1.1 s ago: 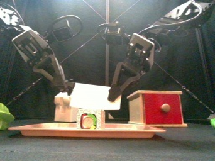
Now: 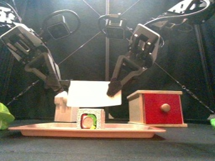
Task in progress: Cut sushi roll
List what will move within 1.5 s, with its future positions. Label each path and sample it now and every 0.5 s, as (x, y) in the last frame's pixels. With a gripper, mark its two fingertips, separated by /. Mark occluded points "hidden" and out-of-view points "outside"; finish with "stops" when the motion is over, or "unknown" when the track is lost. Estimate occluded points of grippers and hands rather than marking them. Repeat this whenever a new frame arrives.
white rectangular cutting blade: (94, 94) (94, 100) (92, 107) (90, 114)
left gripper: (61, 92)/(71, 84) (60, 98)/(70, 90) (58, 103)/(68, 95) (55, 108)/(66, 101)
right gripper: (110, 96)/(111, 94) (109, 102)/(111, 101) (108, 110)/(110, 108) (107, 117)/(109, 115)

